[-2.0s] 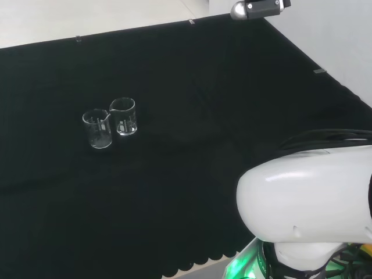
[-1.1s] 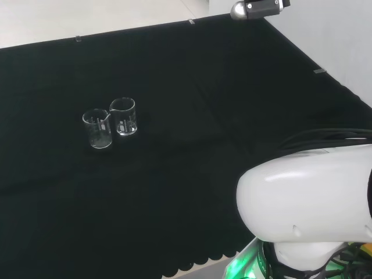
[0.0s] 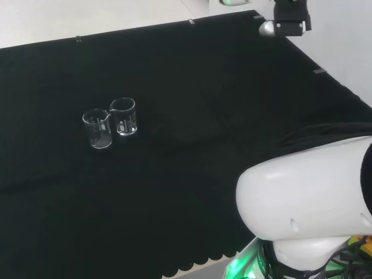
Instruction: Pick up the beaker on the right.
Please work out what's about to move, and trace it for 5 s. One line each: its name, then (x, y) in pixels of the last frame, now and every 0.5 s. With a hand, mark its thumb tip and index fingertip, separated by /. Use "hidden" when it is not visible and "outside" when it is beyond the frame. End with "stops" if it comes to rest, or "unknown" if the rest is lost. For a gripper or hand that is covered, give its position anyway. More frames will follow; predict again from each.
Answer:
five-fingered robot hand: outside (221, 12)/(232, 0) (192, 24)/(200, 3) (190, 34)/(194, 13) (189, 50)/(192, 28) (181, 65)/(185, 40) (179, 76)/(181, 49) (177, 85)/(177, 58) (173, 87)/(171, 61) (170, 95)/(165, 69) (167, 97)/(160, 72)

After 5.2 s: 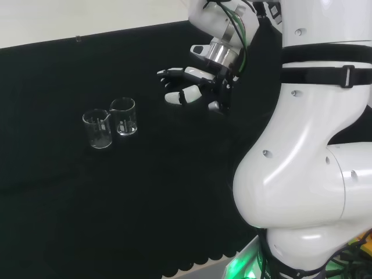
five-fingered robot hand: (166, 97)/(158, 74) (160, 99)/(149, 74) (153, 101)/(142, 76) (150, 101)/(138, 77) (148, 104)/(136, 79) (143, 108)/(131, 84) (136, 112)/(122, 88) (135, 113)/(121, 89) (133, 114)/(118, 90) (130, 114)/(115, 91) (128, 115)/(112, 93)

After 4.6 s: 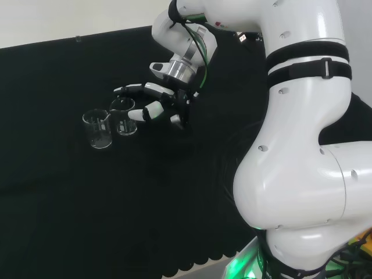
five-fingered robot hand: (129, 115)/(114, 91) (127, 115)/(112, 93) (128, 116)/(112, 94) (129, 117)/(113, 95) (129, 119)/(113, 97) (129, 120)/(113, 99) (128, 121)/(112, 101) (125, 121)/(109, 101) (123, 121)/(107, 101) (121, 121)/(108, 108) (120, 125)/(111, 112)

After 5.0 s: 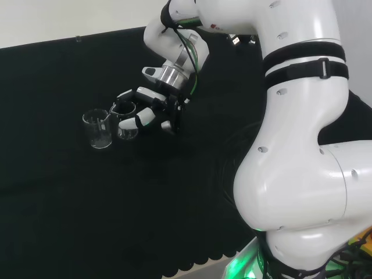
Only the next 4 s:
clear glass beaker: (126, 120) (128, 119) (129, 118) (131, 114) (135, 111) (137, 109) (137, 106) (134, 106) (132, 106)
five-fingered robot hand: (120, 125)/(111, 112) (122, 125)/(115, 110) (123, 126)/(116, 109) (126, 125)/(117, 106) (130, 123)/(120, 103) (133, 120)/(122, 101) (133, 117)/(121, 99) (131, 117)/(119, 99) (129, 117)/(116, 99)

